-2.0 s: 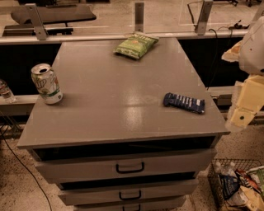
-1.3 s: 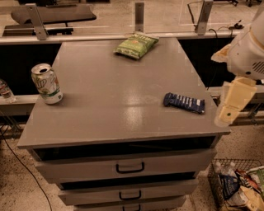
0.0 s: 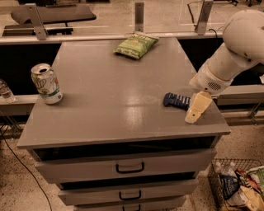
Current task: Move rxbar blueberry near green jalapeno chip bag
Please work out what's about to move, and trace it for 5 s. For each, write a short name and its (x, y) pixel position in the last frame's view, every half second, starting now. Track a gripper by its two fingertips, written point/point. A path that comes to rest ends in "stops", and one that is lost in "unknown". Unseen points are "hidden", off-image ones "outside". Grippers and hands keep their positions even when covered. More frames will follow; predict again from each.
dark blue rxbar blueberry bar: (184, 103) (184, 102) (184, 98) (188, 97) (190, 100) stops
robot gripper with yellow fingers: (189, 121)/(191, 83) (187, 115)/(187, 91) (186, 105)/(186, 91) (191, 91)/(189, 86) (198, 75)/(195, 72) (199, 71)/(196, 67) (189, 83)/(187, 80) (184, 92)/(186, 80) (181, 103)/(190, 77) (181, 111)/(194, 76) (181, 112)/(193, 82)

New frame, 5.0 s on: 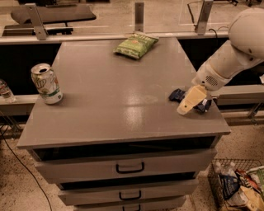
dark blue rxbar blueberry bar: (190, 101) (190, 100) (191, 100) (192, 91) (193, 82) (185, 76) (179, 69) (174, 66) (170, 62) (164, 60) (160, 58)
robot gripper with yellow fingers: (181, 112)/(193, 82) (182, 107)/(188, 89) (183, 103)/(187, 91) (184, 95)/(188, 82) (185, 86)/(189, 73) (178, 80)/(182, 68) (172, 73)/(176, 61) (168, 70)/(172, 58) (164, 66)/(168, 55) (157, 63)/(162, 52) (153, 62)/(158, 50)

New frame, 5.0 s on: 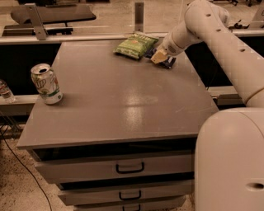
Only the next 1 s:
dark blue rxbar blueberry bar: (160, 58) (156, 60) (153, 63)
robot gripper with yellow fingers: (153, 62)/(158, 50) (149, 64)/(156, 49) (146, 67)/(157, 42)

